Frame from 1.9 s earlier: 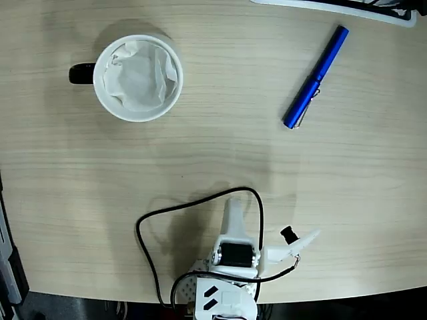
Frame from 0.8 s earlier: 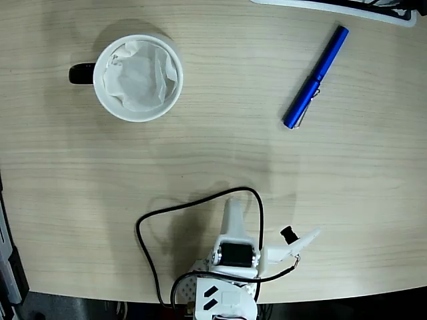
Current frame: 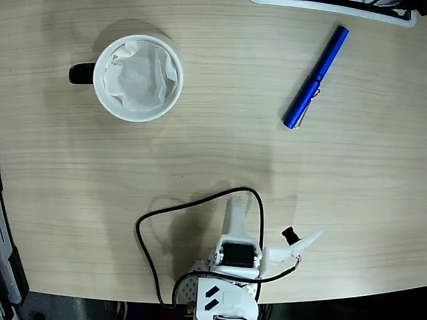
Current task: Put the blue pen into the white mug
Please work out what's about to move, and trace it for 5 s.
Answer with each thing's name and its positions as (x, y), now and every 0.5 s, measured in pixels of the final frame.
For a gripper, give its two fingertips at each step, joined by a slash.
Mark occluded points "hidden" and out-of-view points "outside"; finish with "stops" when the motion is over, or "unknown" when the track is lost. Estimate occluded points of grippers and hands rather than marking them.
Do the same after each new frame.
gripper: (233, 199)/(233, 199) (239, 201)/(239, 201) (259, 202)/(259, 202) (281, 190)/(281, 190) (321, 151)/(321, 151) (321, 137)/(314, 130) (320, 121)/(306, 114) (315, 113)/(292, 104) (310, 111)/(289, 102) (309, 108)/(288, 99) (308, 106)/(293, 100)

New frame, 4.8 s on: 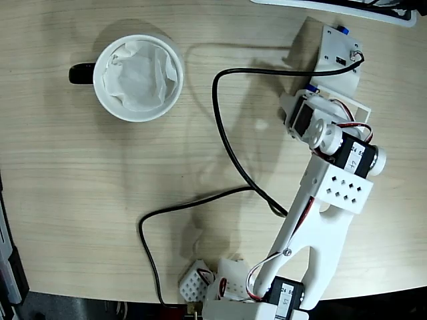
blue pen: (316, 78) (315, 76) (312, 82) (307, 93) (293, 111) (266, 130) (252, 139) (224, 135) (152, 130) (71, 125) (79, 122)
gripper: (309, 106)/(289, 98) (308, 106)/(301, 104) (304, 111)/(298, 109) (296, 119)/(289, 116) (273, 143)/(266, 139) (233, 146)/(228, 139) (200, 141)/(198, 134) (173, 128)/(177, 124) (94, 120)/(100, 116) (26, 137)/(32, 133) (46, 127)/(54, 122)

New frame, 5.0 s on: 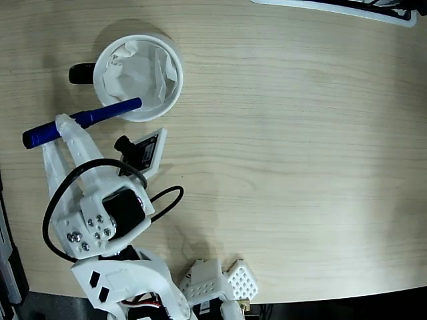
blue pen: (80, 121) (111, 71) stops
gripper: (48, 126)/(55, 121) (57, 123)/(92, 102) (168, 151)/(168, 151) (261, 169)/(261, 169) (253, 179)/(253, 179) (242, 190)/(242, 190) stops

